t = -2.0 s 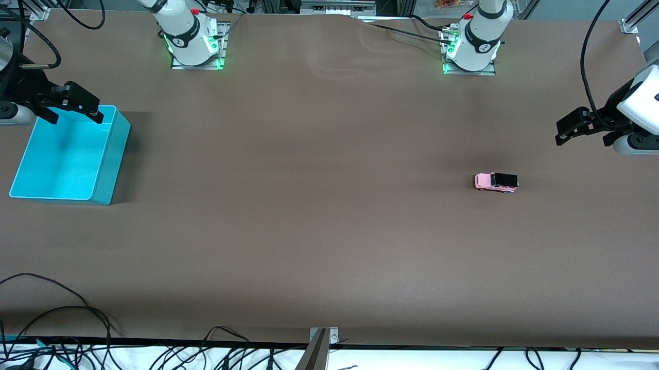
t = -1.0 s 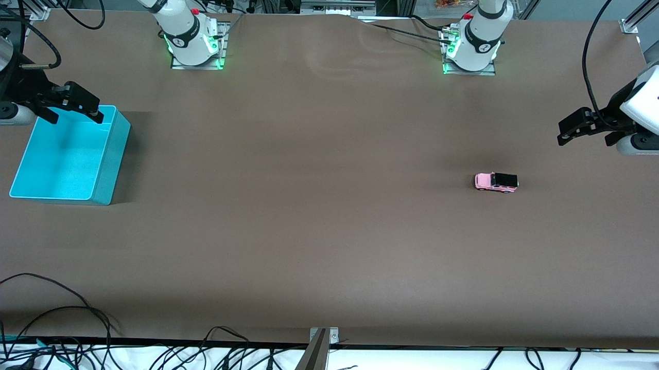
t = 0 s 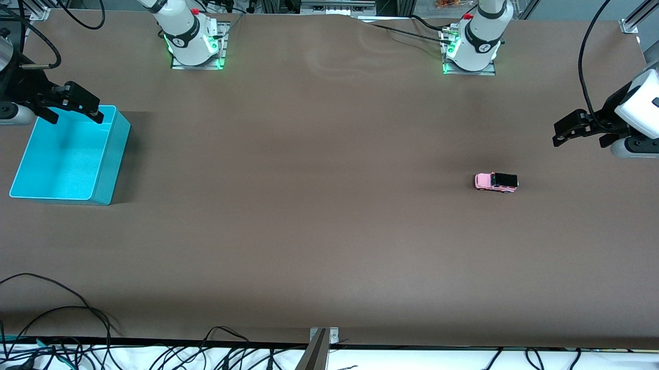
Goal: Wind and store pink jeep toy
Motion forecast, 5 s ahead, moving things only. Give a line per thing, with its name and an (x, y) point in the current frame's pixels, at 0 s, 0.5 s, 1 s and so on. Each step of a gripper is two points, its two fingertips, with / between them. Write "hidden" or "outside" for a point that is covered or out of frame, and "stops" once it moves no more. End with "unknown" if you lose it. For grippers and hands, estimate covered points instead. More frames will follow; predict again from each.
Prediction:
robot's left gripper: (557, 141)/(599, 142) (558, 144)/(600, 144) (569, 147)/(610, 146) (566, 159)/(604, 156) (543, 174)/(573, 162) (518, 183)/(541, 166) (504, 188)/(517, 166) (501, 194)/(509, 170) (500, 191)/(503, 166) (496, 185)/(498, 164) (499, 191)/(498, 169)

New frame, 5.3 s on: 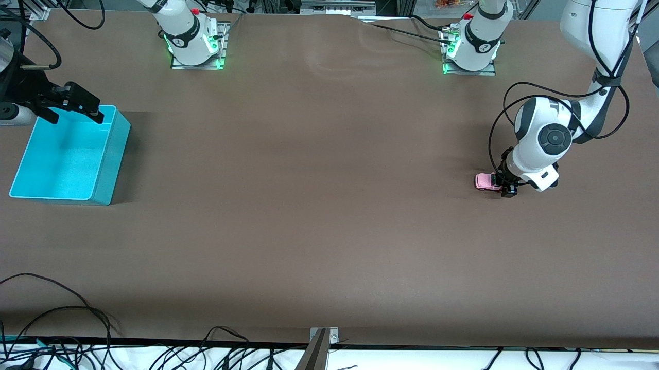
pink toy jeep: (496, 182) (496, 182) (496, 182) (496, 183) (496, 183) (498, 184) (498, 185) (500, 185) (510, 186) (521, 187) (534, 188)
robot's left gripper: (500, 191)/(500, 169) (501, 192)/(500, 171) (499, 192)/(499, 171) (497, 192)/(497, 172) (496, 189)/(496, 176) (497, 190)/(496, 176) (498, 190)/(497, 177) (498, 190)/(497, 177) (512, 191)/(511, 178) (523, 191)/(521, 178) (535, 192)/(533, 179)

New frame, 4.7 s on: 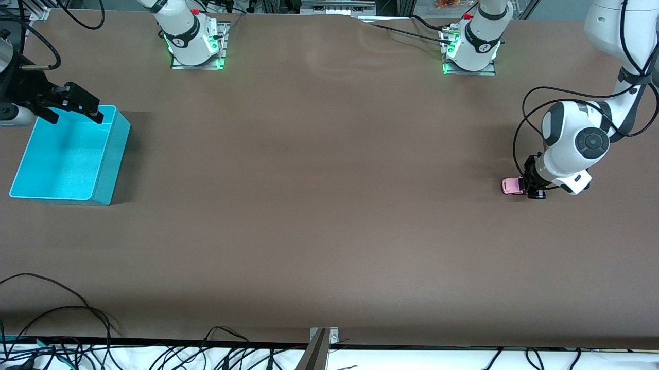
pink toy jeep: (524, 187) (540, 188) (554, 189) (560, 189) (541, 188) (515, 186) (470, 183) (396, 177) (318, 171) (236, 162) (170, 155)
robot's left gripper: (524, 192)/(523, 178) (542, 192)/(540, 179) (557, 193)/(555, 180) (562, 194)/(560, 181) (564, 198)/(562, 180) (580, 192)/(578, 165) (575, 183)/(583, 155) (571, 166)/(593, 142) (570, 137)/(606, 125) (555, 118)/(595, 113) (562, 115)/(600, 110)

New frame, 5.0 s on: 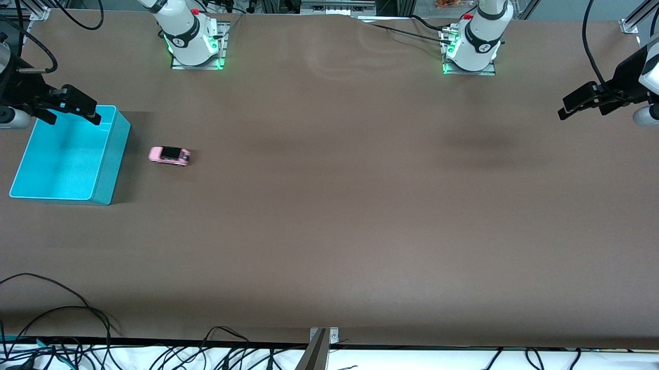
pink toy jeep: (170, 155) (141, 152) stops
robot's left gripper: (562, 115)/(600, 110) (569, 109)/(608, 107) (573, 109)/(612, 107) (578, 109)/(619, 108) (565, 118)/(605, 118) (549, 126)/(590, 125) (550, 128)/(591, 127) (547, 126)/(589, 126) (541, 124)/(584, 126) (542, 125)/(585, 127) (542, 131)/(584, 132)
robot's right gripper: (58, 121)/(97, 121) (57, 121)/(97, 121) (57, 121)/(97, 121) (59, 123)/(98, 124) (70, 128)/(106, 133) (96, 134)/(127, 146) (120, 138)/(140, 158) (138, 143)/(144, 168) (146, 144)/(147, 169) (149, 143)/(148, 167) (147, 148)/(146, 162)

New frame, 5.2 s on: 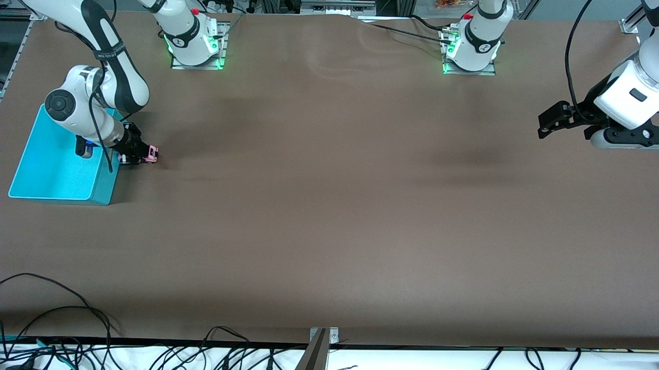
pink toy jeep: (139, 155) (142, 161) (133, 170) (94, 169) (59, 155) (61, 148) (75, 151) stops
robot's right gripper: (146, 149)/(145, 162) (151, 152)/(150, 165) (148, 163)/(147, 177) (100, 162)/(96, 178) (63, 143)/(59, 158) (73, 140)/(70, 154) (84, 145)/(81, 158) (83, 141)/(77, 166) (75, 138)/(72, 165) (57, 139)/(57, 170) (39, 139)/(45, 171)

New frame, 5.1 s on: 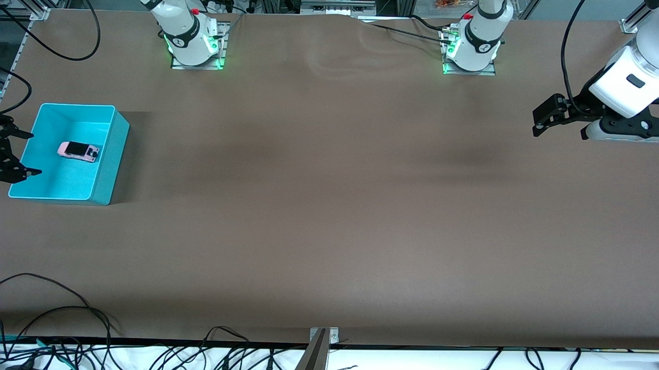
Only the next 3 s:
robot's left gripper: (537, 131)/(581, 134) (537, 131)/(581, 134) (539, 130)/(582, 132) (535, 134)/(577, 137) (546, 135)/(589, 138) stops
robot's right gripper: (35, 139)/(42, 172) (27, 146)/(43, 177) (21, 140)/(53, 159) (68, 129)/(105, 138) (68, 120)/(105, 128) (67, 116)/(106, 121) (63, 118)/(102, 121)

